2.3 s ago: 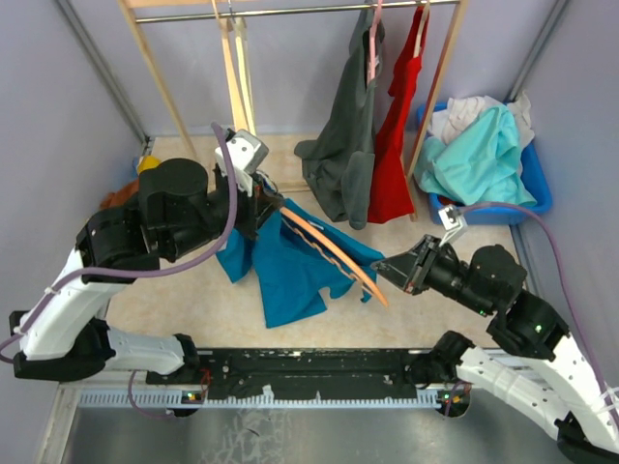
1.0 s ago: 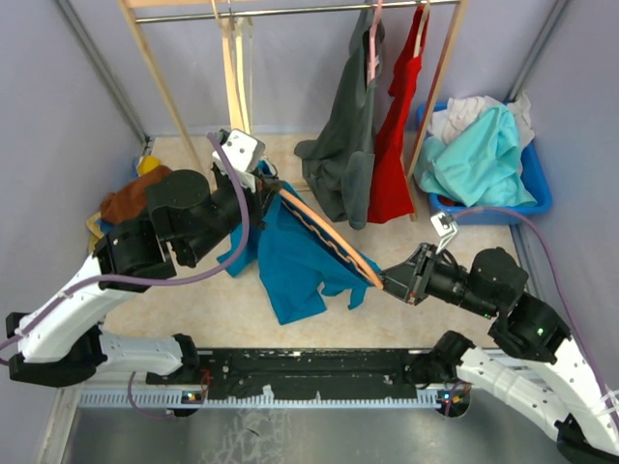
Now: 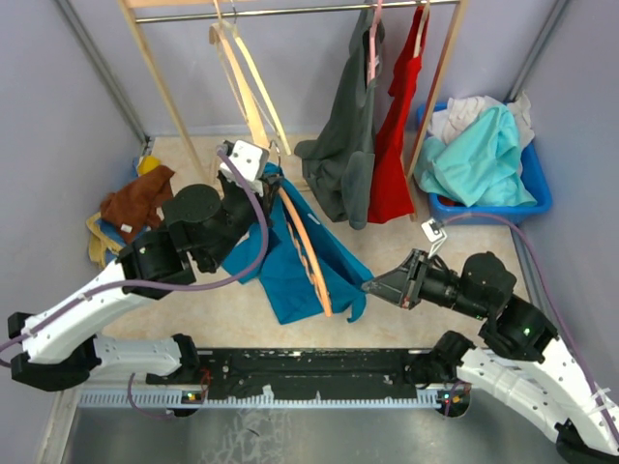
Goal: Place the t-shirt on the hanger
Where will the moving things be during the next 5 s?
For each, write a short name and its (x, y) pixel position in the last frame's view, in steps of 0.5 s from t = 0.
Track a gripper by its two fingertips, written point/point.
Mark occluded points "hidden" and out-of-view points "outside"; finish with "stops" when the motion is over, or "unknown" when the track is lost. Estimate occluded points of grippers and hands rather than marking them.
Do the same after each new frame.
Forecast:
teal t-shirt: (296, 253) (299, 255) (302, 257) (304, 259) (312, 266) (318, 281) (321, 293) (318, 296) stops
orange hanger: (295, 232) (306, 228) (317, 224) (319, 227) (320, 228) (321, 227) (317, 242) (315, 252) (318, 260) (323, 264) (323, 264)
robot's left gripper: (277, 175)/(277, 175) (283, 181)/(283, 181) (290, 174)/(290, 174) (288, 174)/(288, 174) (287, 175)/(287, 175) (291, 181)/(291, 181) (298, 203)/(298, 203) (300, 217)/(300, 217) (303, 222)/(303, 222) (308, 227)/(308, 227) (309, 229)/(309, 229)
robot's right gripper: (362, 284)/(362, 284) (360, 289)/(360, 289) (359, 290)/(359, 290) (368, 287)/(368, 287) (373, 283)/(373, 283) (375, 282)/(375, 282) (383, 293)/(383, 293) (392, 287)/(407, 286) (393, 252)/(409, 245) (353, 259)/(367, 250) (346, 274)/(355, 266)

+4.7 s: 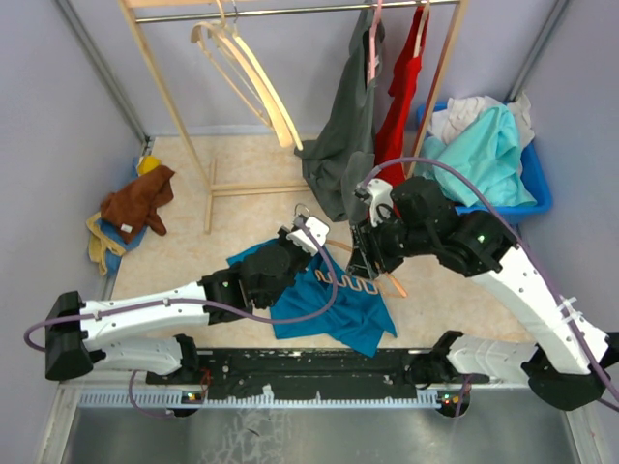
teal t-shirt: (317, 297) (313, 295) (315, 296) (310, 291) (304, 284) (302, 278) (300, 277) (297, 274) (291, 265) (280, 253) (278, 251)
orange hanger: (325, 264) (322, 265) (329, 268) (327, 264) (321, 254) (320, 250) (319, 247) (318, 242) (320, 234) (320, 225) (317, 223)
robot's left gripper: (309, 228)/(309, 228) (308, 229)/(308, 229) (306, 224)/(309, 227) (296, 201)/(301, 204) (276, 217)/(285, 221) (272, 230)/(285, 233) (281, 224)/(284, 225) (286, 211)/(286, 211) (288, 208)/(288, 208) (316, 202)/(316, 202) (282, 209)/(290, 210)
robot's right gripper: (348, 271)/(361, 261) (351, 267)/(353, 265) (364, 278)/(366, 276) (363, 280)/(364, 278) (362, 276)/(363, 274) (361, 273)/(362, 272) (360, 271)/(361, 269) (362, 268)/(363, 266) (367, 265)/(368, 263) (363, 255)/(364, 253) (361, 254)/(362, 252)

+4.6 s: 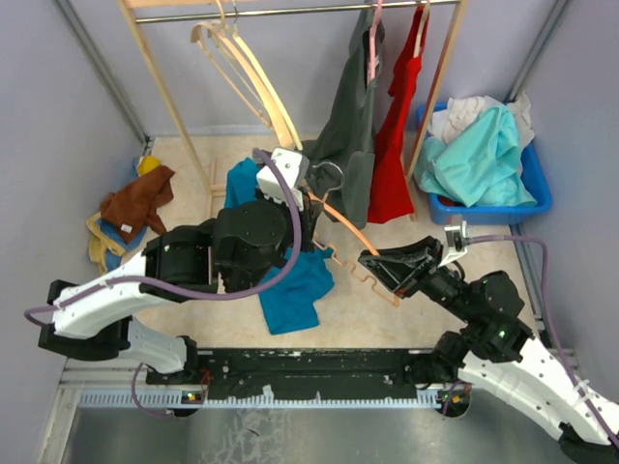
teal t-shirt: (280, 251) (277, 250) (275, 250) (277, 255) (276, 250) (268, 228) (255, 204) (255, 212) (264, 246) (273, 273) (274, 249)
orange hanger: (317, 223) (317, 222) (316, 221) (316, 220) (318, 218) (315, 211) (306, 205) (306, 215) (313, 238) (319, 257) (321, 242)
robot's left gripper: (320, 204)/(320, 204) (273, 207)/(287, 209) (251, 197)/(272, 199) (257, 185)/(268, 185) (279, 178)/(279, 178) (312, 186)/(312, 186) (330, 209)/(330, 209) (332, 252)/(332, 252) (303, 253)/(303, 253) (303, 225)/(303, 225) (322, 235)/(322, 235)
robot's right gripper: (360, 254)/(361, 252) (361, 255)/(362, 252) (362, 254)/(363, 252) (362, 255)/(363, 253) (364, 253)/(365, 251) (363, 245)/(364, 242) (355, 234)/(355, 231) (361, 252)/(361, 250) (375, 279)/(376, 277) (369, 286)/(369, 284) (365, 290)/(365, 288)

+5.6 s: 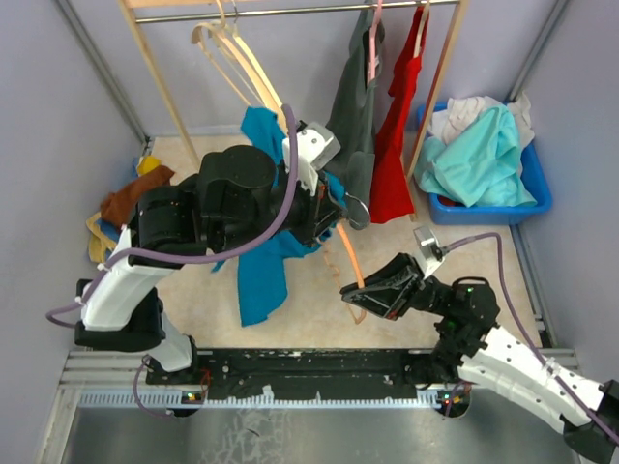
teal t-shirt: (275, 218) (289, 231) (295, 234) (292, 227) (279, 216) (280, 213) (286, 221) (283, 250) (271, 288) (263, 307) (264, 306)
orange hanger: (324, 222) (325, 239) (329, 243) (330, 241) (328, 237) (331, 238) (332, 243) (326, 265) (318, 294) (311, 308) (312, 308)
robot's left gripper: (347, 214)/(347, 214) (347, 238)/(347, 238) (322, 255)/(322, 255) (325, 269)/(325, 269) (354, 271)/(354, 271) (339, 261)/(346, 274) (326, 253)/(336, 275) (282, 224)/(293, 250) (295, 251)/(304, 280) (304, 274)/(308, 305) (319, 289)/(322, 315)
robot's right gripper: (342, 291)/(342, 288) (361, 306)/(360, 304) (366, 301)/(366, 299) (371, 299)/(370, 297) (366, 299)/(365, 296) (371, 301)/(370, 299) (371, 301)/(370, 299) (372, 318)/(371, 316) (375, 340)/(373, 338) (374, 345)/(372, 343) (373, 345)/(370, 343)

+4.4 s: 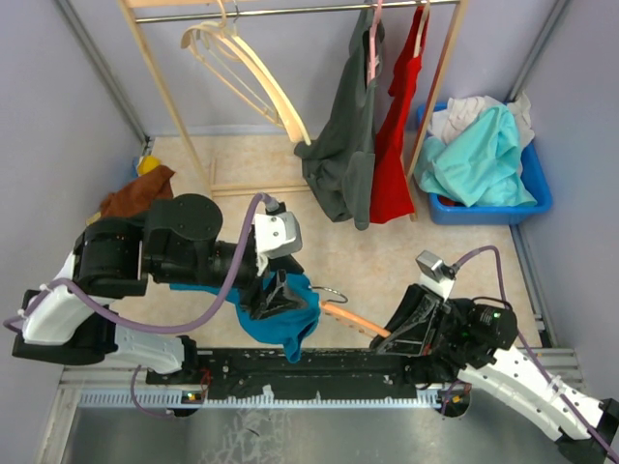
teal t-shirt: (263, 307) (264, 306) (265, 305) (263, 308) (266, 308) (269, 306) (272, 306) (273, 306) (274, 307) (282, 317) (275, 330)
orange hanger: (311, 308) (312, 308) (312, 307) (309, 308) (314, 308) (322, 309) (324, 309) (325, 310) (326, 312) (321, 311) (314, 315)
light wooden hanger: (247, 75) (245, 78) (244, 81) (242, 82) (240, 84) (237, 85) (234, 86) (230, 87) (227, 87) (223, 87) (221, 87)
cream hanger: (260, 78) (258, 81) (256, 83) (255, 84) (252, 86) (247, 87) (244, 87) (241, 87) stops
robot's left gripper: (303, 274)/(308, 305) (319, 289)/(321, 315) (322, 291)/(324, 314) (318, 286)/(322, 308) (318, 286)/(320, 312) (311, 273)/(312, 311) (316, 286)/(316, 311) (319, 289)/(318, 314) (319, 288)/(318, 313) (330, 286)/(334, 307) (320, 271)/(326, 290)
robot's right gripper: (374, 345)/(372, 343) (373, 345)/(370, 343) (372, 345)/(370, 343) (369, 340)/(367, 338) (373, 344)/(371, 342) (383, 349)/(381, 347) (385, 354)/(382, 352) (386, 358)/(384, 356) (385, 359)/(382, 357) (366, 313)/(362, 303) (355, 288)/(359, 278)

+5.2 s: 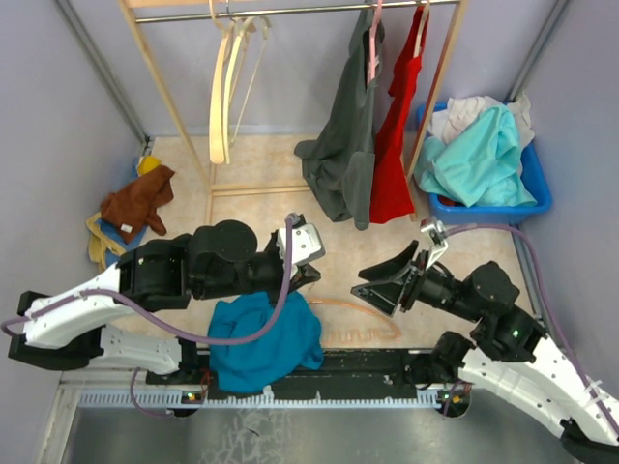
teal t-shirt: (264, 341) (262, 343) (263, 336) (263, 336) (263, 335) (264, 329) (277, 314) (290, 298) (310, 275) stops
orange hanger: (313, 320) (313, 318) (313, 317) (313, 317) (312, 317) (315, 299) (330, 293) (345, 289) (368, 282) stops
robot's left gripper: (320, 276)/(320, 276) (296, 268)/(301, 274) (261, 275)/(276, 284) (256, 277)/(270, 285) (256, 279)/(266, 285) (256, 273)/(265, 279) (244, 259)/(254, 265) (235, 261)/(245, 267) (246, 285)/(258, 293) (252, 278)/(269, 288) (260, 269)/(260, 269)
robot's right gripper: (351, 286)/(358, 272) (333, 293)/(346, 284) (315, 293)/(333, 290) (303, 290)/(318, 287) (306, 295)/(307, 295) (312, 270)/(312, 270) (326, 269)/(326, 269) (358, 254)/(358, 254) (387, 244)/(387, 243) stops

